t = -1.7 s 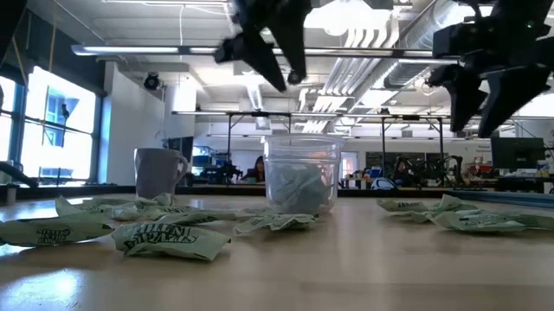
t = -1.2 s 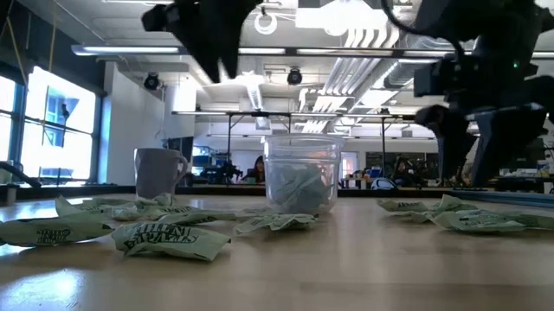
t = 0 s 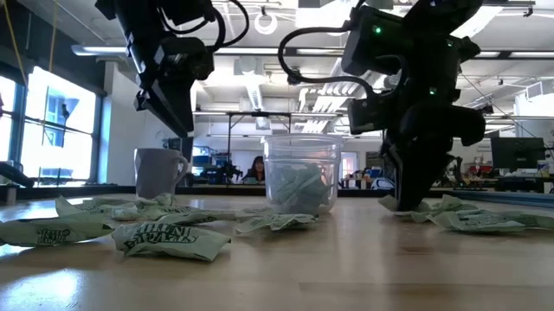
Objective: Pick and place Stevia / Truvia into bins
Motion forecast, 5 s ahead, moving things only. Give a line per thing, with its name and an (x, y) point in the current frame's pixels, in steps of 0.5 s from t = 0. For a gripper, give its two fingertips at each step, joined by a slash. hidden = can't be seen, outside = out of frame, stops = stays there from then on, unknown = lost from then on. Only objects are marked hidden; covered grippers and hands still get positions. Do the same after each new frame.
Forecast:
green stevia packet: (404, 206) (356, 191) (307, 177) (287, 171) stops
green stevia packet: (109, 204) (109, 204) (109, 204) (109, 204) (109, 204) (109, 204) (108, 204) (156, 139) (259, 107) (299, 161) (299, 161)
robot's left gripper: (186, 137)/(193, 131) (185, 113)/(191, 104) (150, 105)/(155, 97) (140, 142)/(146, 135) (92, 160)/(104, 159) (73, 211)/(76, 216) (74, 219)/(73, 221) (147, 116)/(147, 116) (291, 95)/(292, 94) (255, 119)/(269, 105) (105, 141)/(120, 139)
robot's right gripper: (409, 218)/(407, 217) (335, 110)/(335, 111) (304, 125)/(304, 130) (364, 104)/(352, 108) (392, 116)/(376, 117) (384, 117)/(373, 119) (378, 119)/(371, 121) (376, 94)/(368, 96) (414, 65)/(400, 68) (433, 63)/(419, 66) (389, 82)/(380, 83)

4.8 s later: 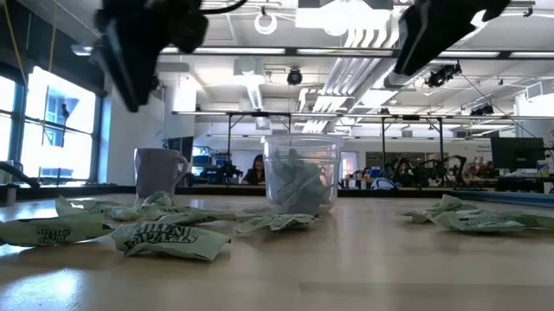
green stevia packet: (117, 208) (116, 207) (115, 206) (118, 198) (204, 105) (282, 103) (285, 122) (288, 142) (291, 157) stops
green stevia packet: (422, 216) (422, 216) (422, 216) (422, 216) (422, 216) (422, 216) (422, 216) (422, 216) (420, 214) (415, 207) (375, 136)
robot's left gripper: (134, 114)/(144, 107) (98, 176)/(121, 177) (88, 211)/(103, 212) (105, 203)/(105, 203) (203, 110)/(203, 110) (288, 106)/(288, 106) (297, 126)/(309, 112) (243, 90)/(253, 75) (219, 42)/(228, 29) (194, 14)/(201, 1) (166, 25)/(173, 15)
robot's right gripper: (405, 74)/(396, 75) (384, 90)/(376, 94) (379, 95)/(374, 98) (385, 81)/(380, 84) (433, 67)/(419, 69) (471, 67)/(452, 71) (487, 131)/(461, 129) (451, 157)/(421, 160) (433, 203)/(398, 202) (418, 234)/(402, 230) (374, 134)/(374, 134)

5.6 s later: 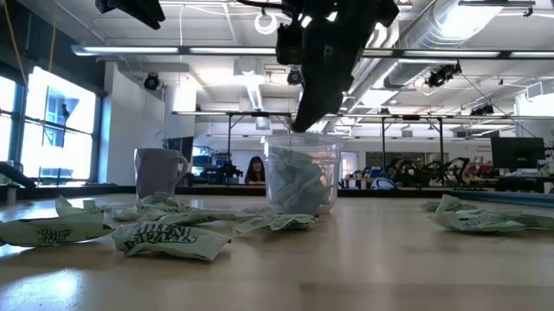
green stevia packet: (291, 157) (292, 159) (293, 162) (297, 167) stops
green stevia packet: (302, 128) (304, 141) (301, 143) (303, 154) (318, 170) (322, 173) stops
green stevia packet: (441, 207) (441, 207) (441, 207) (441, 207) (441, 207) (441, 207) (441, 207) (441, 207) (441, 207) (433, 203) (391, 180)
robot's left gripper: (160, 29)/(165, 20) (159, 26)/(166, 15) (174, 24)/(181, 13) (173, 24)/(180, 14) (174, 24)/(180, 14) (175, 23)/(182, 13) (177, 22)/(183, 12) (182, 45)/(188, 38) (189, 47)/(195, 39) (196, 45)/(203, 38) (198, 42)/(205, 33)
robot's right gripper: (298, 130)/(298, 131) (299, 145)/(298, 149) (289, 149)/(289, 153) (299, 164)/(298, 167) (326, 141)/(322, 144) (391, 128)/(383, 129) (438, 193)/(433, 191) (435, 213)/(429, 208) (447, 228)/(442, 222) (436, 224)/(435, 222) (379, 183)/(379, 183)

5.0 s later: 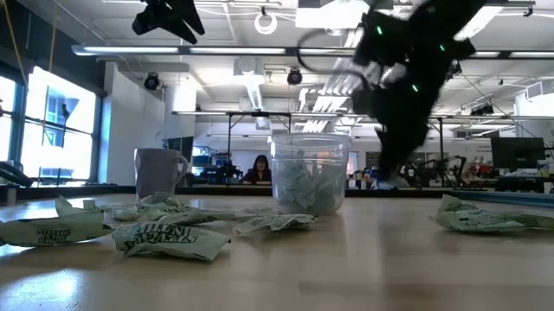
green stevia packet: (391, 180) (328, 136) (310, 147) (307, 167) stops
green stevia packet: (457, 206) (457, 206) (457, 206) (457, 206) (457, 206) (457, 206) (429, 189) (354, 151) (311, 143) (305, 155) (305, 155)
robot's left gripper: (198, 42)/(205, 33) (193, 23)/(201, 11) (168, 12)/outside (179, 4)/outside outside outside (202, 18)/(212, 2) (161, 31)/(170, 20) (129, 15)/(138, 1) (168, 112)/(172, 103) (202, 104)/(205, 89)
robot's right gripper: (379, 183)/(379, 183) (303, 110)/(303, 110) (302, 126)/(301, 131) (326, 86)/(317, 93) (463, 140)/(432, 134) (466, 200)/(437, 193) (436, 209)/(434, 208) (327, 111)/(327, 111) (303, 124)/(304, 126) (366, 107)/(353, 107) (506, 188)/(472, 186)

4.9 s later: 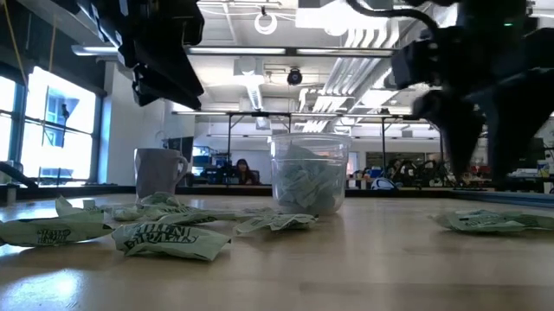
green stevia packet: (493, 217) (493, 217) (495, 217) (452, 209) (354, 160) (306, 152) (306, 152) (306, 152) (306, 152) (310, 154) (313, 157)
green stevia packet: (255, 213) (255, 213) (255, 213) (255, 213) (255, 213) (255, 213) (255, 213) (255, 213) (253, 212) (267, 130) (288, 102)
robot's left gripper: (200, 105)/(203, 91) (202, 104)/(205, 90) (204, 113)/(208, 100) (204, 118)/(207, 106) (160, 113)/(164, 102) (132, 131)/(136, 122) (183, 157)/(181, 147) (243, 204)/(257, 200) (236, 220)/(255, 222) (230, 196)/(230, 196) (297, 96)/(297, 96)
robot's right gripper: (495, 178)/(460, 176) (458, 196)/(465, 200) (480, 223)/(504, 223) (453, 216)/(454, 216) (325, 107)/(325, 107) (338, 114)/(345, 125) (465, 107)/(441, 115) (530, 111)/(507, 117) (547, 136)/(519, 134) (507, 127)/(492, 124) (466, 115)/(462, 113)

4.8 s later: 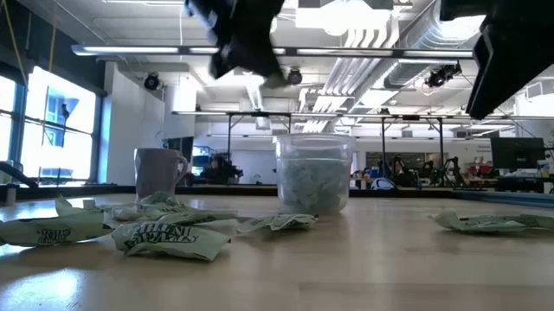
green stevia packet: (275, 81) (306, 132) (318, 154) stops
green stevia packet: (530, 222) (530, 222) (530, 222) (530, 222) (530, 222) (525, 220) (521, 218) (519, 219) (461, 183) (355, 138) (307, 136)
robot's left gripper: (286, 89)/(287, 89) (317, 112)/(318, 111) (320, 155)/(324, 152) (307, 70)/(323, 40) (194, 26)/(205, 7) (190, 37)/(199, 26) (196, 19)/(200, 6) (204, 58)/(207, 46) (190, 78)/(191, 64) (156, 107)/(157, 94) (128, 121)/(129, 107)
robot's right gripper: (474, 115)/(468, 113) (461, 115)/(459, 113) (457, 118)/(456, 118) (485, 117)/(457, 114) (511, 179)/(479, 182) (502, 218)/(470, 211) (497, 224)/(467, 211) (530, 241)/(506, 231) (498, 223)/(498, 223) (334, 111)/(334, 111) (303, 124)/(310, 133)

